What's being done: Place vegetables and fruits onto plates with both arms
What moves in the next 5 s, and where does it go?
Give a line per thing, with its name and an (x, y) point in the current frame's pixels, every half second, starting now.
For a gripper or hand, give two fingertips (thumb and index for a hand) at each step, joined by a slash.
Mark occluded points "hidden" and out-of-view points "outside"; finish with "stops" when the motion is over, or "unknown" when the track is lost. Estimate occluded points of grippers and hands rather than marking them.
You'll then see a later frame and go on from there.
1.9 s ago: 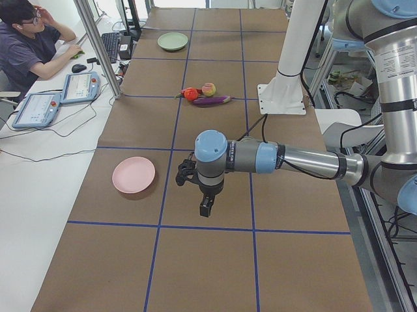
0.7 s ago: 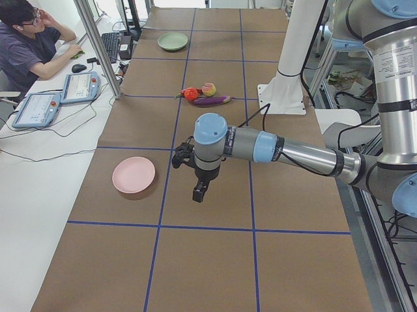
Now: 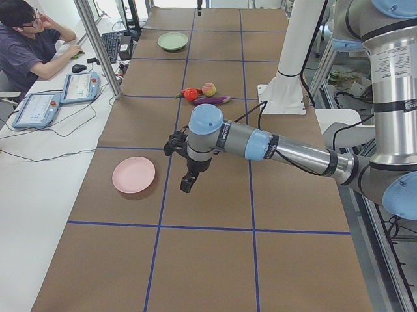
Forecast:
yellow-pink peach: (208, 90) (208, 90) (208, 90) (208, 90) (206, 85) (203, 78) (200, 72) (189, 56) (174, 36) (172, 30) (173, 32)
robot's right gripper: (199, 24)/(201, 19) (203, 48)/(207, 42) (206, 70)/(210, 63) (203, 86)/(208, 79) (206, 92)/(211, 84) (208, 95)/(212, 87) (202, 83)/(206, 76) (186, 57)/(189, 50) (174, 39)/(175, 33) (173, 33)/(173, 29) (178, 36)/(177, 31)

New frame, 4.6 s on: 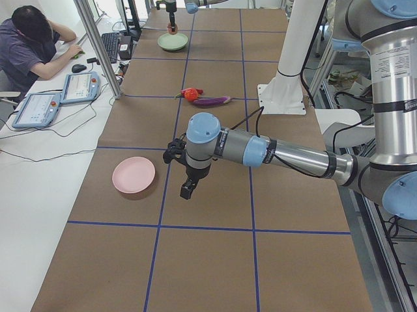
yellow-pink peach: (172, 29) (173, 33) (174, 38) stops
robot's right gripper: (174, 33)/(174, 29) (178, 37)/(178, 32) (176, 36)/(176, 30) (173, 36)/(175, 31) (176, 55)/(180, 49) (182, 78)/(187, 71) (187, 94)/(193, 85) (188, 97)/(192, 87) (189, 99)/(192, 88) stops

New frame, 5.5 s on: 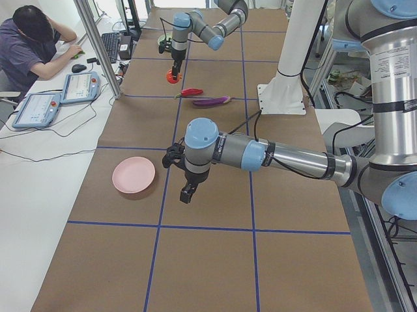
red pomegranate: (173, 77) (169, 59) (166, 42) (168, 39) (172, 40) stops
robot's left gripper: (188, 200)/(200, 181) (187, 200)/(200, 181) (188, 200)/(200, 180) (188, 200)/(200, 181) (186, 198)/(199, 179) (178, 177)/(187, 158) (184, 146)/(190, 128) (194, 124)/(197, 110) (199, 112)/(199, 100) (205, 109)/(203, 99) (209, 110)/(207, 100)
robot's right gripper: (176, 81)/(179, 74) (165, 54)/(165, 49) (170, 41)/(169, 36) (176, 42)/(174, 37) (173, 41)/(172, 35) (175, 39)/(175, 34) (188, 31)/(187, 26) (206, 15)/(204, 10) (218, 6)/(216, 1) stops

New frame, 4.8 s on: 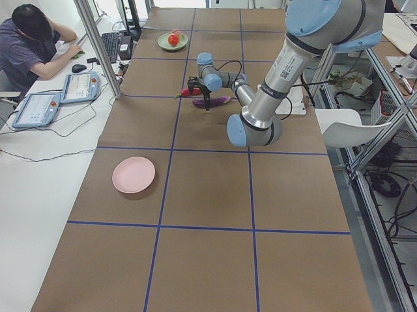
purple eggplant: (212, 101) (211, 101) (200, 107) (180, 119) (160, 138) (144, 168) (141, 176) (142, 177) (140, 180) stops
robot's left gripper: (207, 110)/(206, 100) (208, 108)/(207, 101) (197, 106)/(197, 102) (175, 113)/(177, 109) (146, 143)/(150, 139) (132, 173)/(137, 169) (124, 179)/(134, 167) (132, 150)/(139, 137) (163, 119)/(164, 107) (184, 98)/(182, 88) (190, 92)/(188, 83)

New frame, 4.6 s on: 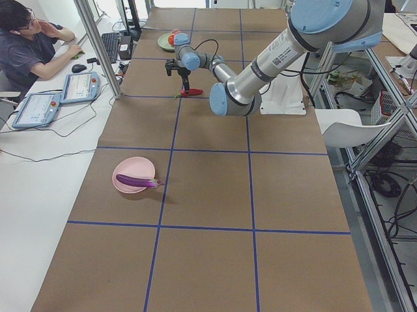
red chili pepper: (190, 92) (190, 92) (190, 92) (188, 91) (182, 88) (173, 91) (148, 117) (140, 140) (138, 163) stops
human hand on the left: (39, 28)/(36, 20) (39, 28)/(36, 20) (40, 27)/(36, 20) (40, 27)/(36, 19) (40, 26)/(37, 17) (40, 25)/(37, 16) (40, 24)/(37, 16) (41, 24)/(37, 16) (41, 23)/(37, 16) (52, 32)/(47, 27) (66, 43)/(59, 40)
robot's left gripper: (187, 95)/(185, 85) (190, 93)/(188, 84) (190, 96)/(189, 88) (191, 96)/(191, 89) (189, 93)/(189, 90) (174, 91)/(175, 88) (148, 118)/(151, 115) (134, 151)/(138, 147) (127, 173)/(138, 163) (124, 167)/(136, 155) (139, 176)/(150, 161)

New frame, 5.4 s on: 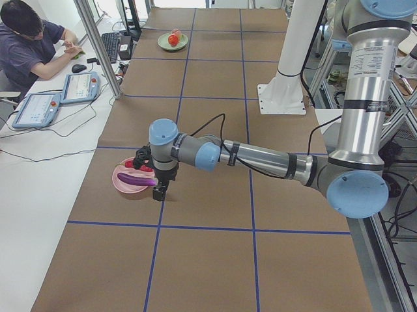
robot's left gripper: (161, 199)/(172, 180) (198, 228)/(204, 205) (202, 226)/(207, 202) (200, 226)/(205, 202) (199, 222)/(205, 198) stops

